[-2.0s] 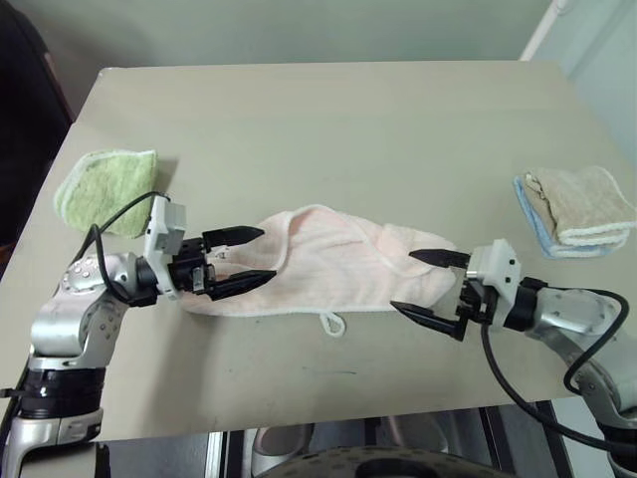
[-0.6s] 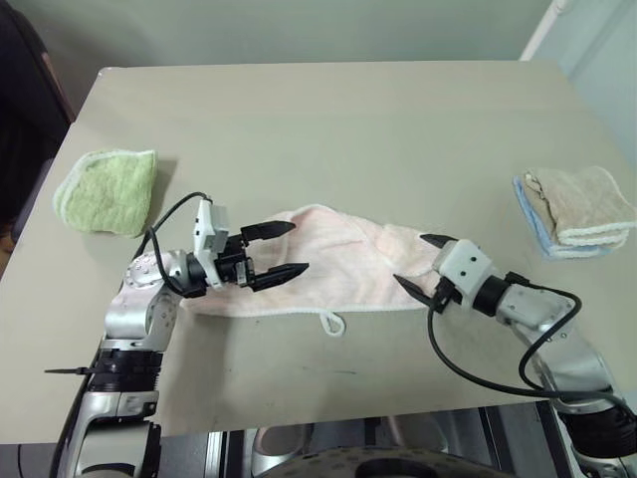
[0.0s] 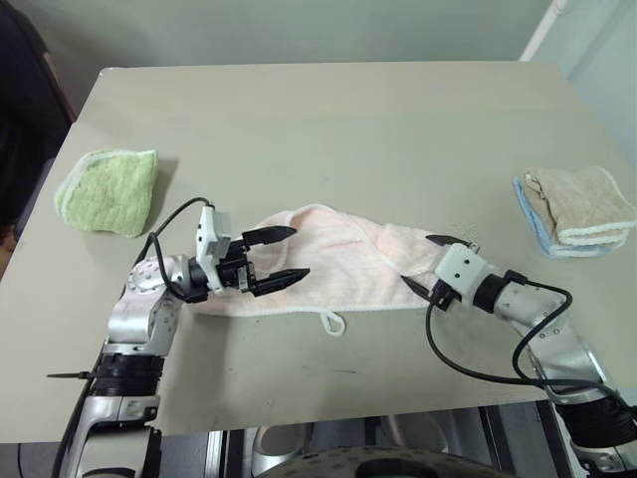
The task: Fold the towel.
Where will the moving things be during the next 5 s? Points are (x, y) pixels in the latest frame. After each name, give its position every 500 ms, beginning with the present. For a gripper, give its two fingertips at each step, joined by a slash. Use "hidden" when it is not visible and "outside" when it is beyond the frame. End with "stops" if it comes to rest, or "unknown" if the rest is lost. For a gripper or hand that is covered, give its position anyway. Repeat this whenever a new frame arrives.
pink towel: (323, 267) (323, 267) (324, 265) (326, 264) (326, 263) (326, 263) (329, 260) (339, 245) (349, 230) (354, 224) (355, 224)
left gripper: (297, 230)/(310, 270) (300, 231)/(313, 271) (301, 231)/(314, 271) (302, 229)/(314, 270) (301, 228)/(314, 269) (298, 228)/(311, 269) (289, 226)/(302, 266) (289, 232)/(300, 274) (289, 239)/(298, 282) (289, 246)/(296, 285) (292, 252)/(297, 280)
right gripper: (425, 237)/(400, 276) (424, 227)/(399, 267) (422, 227)/(404, 254) (427, 213)/(407, 239) (428, 209)/(408, 233) (421, 206)/(407, 225) (421, 206)/(416, 211) (435, 169)/(430, 176) (449, 131)/(445, 141) (455, 117)/(451, 127) (457, 120)/(452, 130)

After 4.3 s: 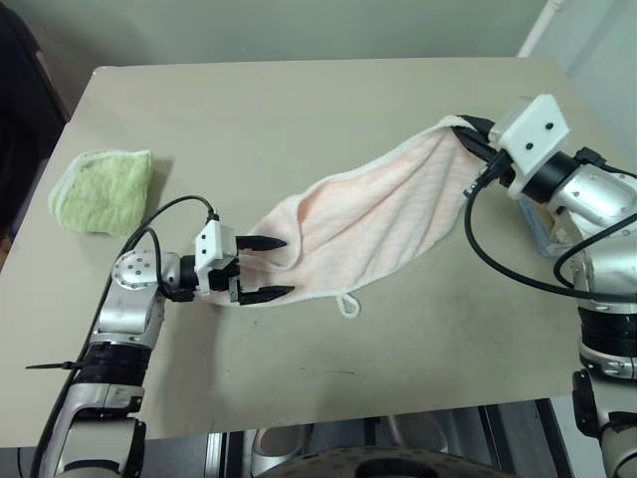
left gripper: (288, 244)/(296, 287) (291, 250)/(296, 282) (293, 256)/(297, 278) (295, 261)/(297, 273) (293, 257)/(296, 275) (289, 248)/(295, 285) (288, 253)/(293, 278) (288, 256)/(291, 268) (288, 252)/(291, 262) (290, 251)/(293, 260) (282, 219)/(284, 224)

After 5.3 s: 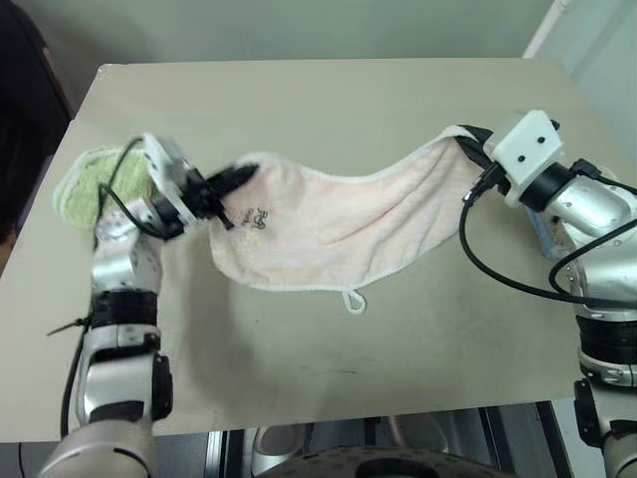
pink towel: (343, 216) (350, 166) (357, 116) (339, 166) (328, 234) (320, 269) (317, 262) (315, 257) (317, 257) stops
left gripper: (256, 164)/(258, 166) (226, 107)/(230, 110) (197, 50)/(202, 53) (190, 129)/(194, 132) (183, 215)/(187, 218) (180, 253)/(184, 255) (185, 236)/(189, 238) (188, 221)/(196, 225) (183, 206)/(201, 217) (182, 178)/(200, 196) (285, 222)/(292, 259)
right gripper: (457, 125)/(454, 136) (483, 106)/(480, 115) (509, 87)/(505, 93) (495, 177)/(490, 183) (485, 256)/(480, 264) (477, 286)/(471, 295) (461, 255)/(455, 263) (447, 229)/(439, 244) (447, 222)/(428, 256) (463, 238)/(446, 247) (447, 284)/(444, 270)

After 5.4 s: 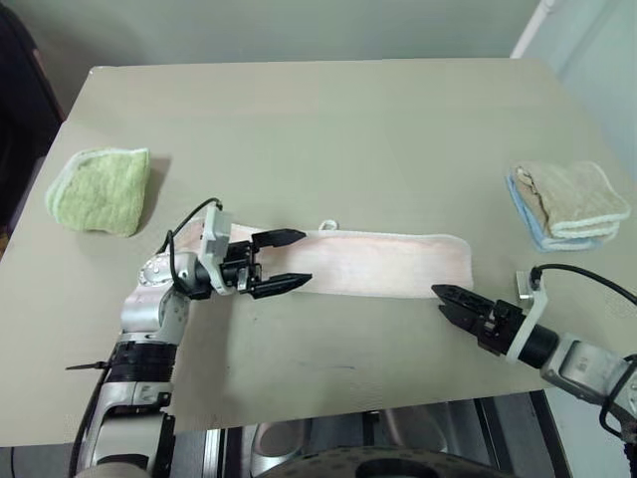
pink towel: (316, 261) (320, 256) (321, 259) (350, 263) (387, 262) (363, 257) (337, 261) (330, 263) stops
left gripper: (307, 234)/(313, 276) (307, 235)/(313, 278) (307, 234)/(314, 275) (306, 224)/(316, 265) (307, 217)/(317, 258) (309, 213)/(320, 253) (311, 212)/(324, 251) (311, 208)/(324, 247) (315, 202)/(327, 233) (351, 213)/(352, 217) (374, 275)/(374, 278)
right gripper: (438, 307)/(431, 287) (451, 290)/(442, 258) (467, 276)/(463, 265) (502, 280)/(499, 273) (533, 258)/(530, 252) (459, 230)/(456, 226) (389, 253)/(386, 250) (361, 266)/(352, 268) (373, 248)/(357, 257) (412, 205)/(410, 208) (387, 249)/(386, 252)

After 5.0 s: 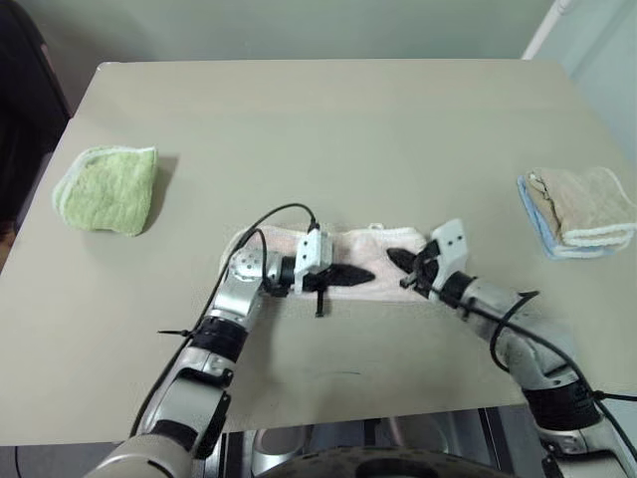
pink towel: (326, 263) (323, 264) (321, 264) (320, 264) (320, 263) (322, 261) (320, 263) (320, 262) (352, 259) (375, 261) (379, 263)
left gripper: (374, 275)/(374, 278) (365, 279)/(365, 282) (291, 192)/(305, 214) (254, 228)/(268, 233) (228, 268)/(240, 258) (219, 288)/(229, 268) (237, 276)/(244, 266) (239, 260)/(244, 255) (316, 249)/(320, 246) (396, 270)/(400, 268) (408, 273)/(414, 270)
right gripper: (387, 249)/(386, 252) (384, 249)/(383, 252) (383, 238)/(374, 253) (375, 230)/(358, 257) (365, 226)/(345, 256) (364, 221)/(341, 253) (368, 220)/(344, 250) (375, 224)/(352, 254) (410, 203)/(384, 232) (446, 187)/(418, 209) (452, 197)/(421, 217)

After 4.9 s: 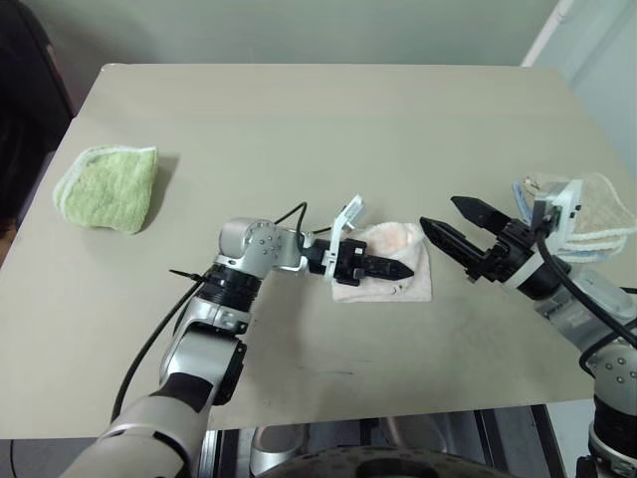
pink towel: (379, 263) (380, 264) (381, 265) (383, 269) (382, 272) (382, 271) (382, 271) (391, 272) (411, 276) (421, 278) (426, 274)
left gripper: (410, 275)/(414, 273) (402, 265)/(412, 260) (344, 210)/(346, 214) (378, 252)/(378, 255) (379, 290)/(379, 293) (350, 278)/(353, 278) (320, 266)/(327, 264) (332, 274)/(348, 262) (378, 289)/(397, 274) (397, 291)/(416, 276) (402, 284)/(415, 274)
right gripper: (451, 198)/(420, 218) (456, 191)/(423, 213) (397, 210)/(394, 214) (382, 236)/(380, 239) (385, 259)/(383, 262) (400, 242)/(388, 260) (414, 224)/(392, 259) (411, 227)/(385, 260) (429, 238)/(401, 269) (442, 253)/(416, 284) (459, 240)/(430, 269)

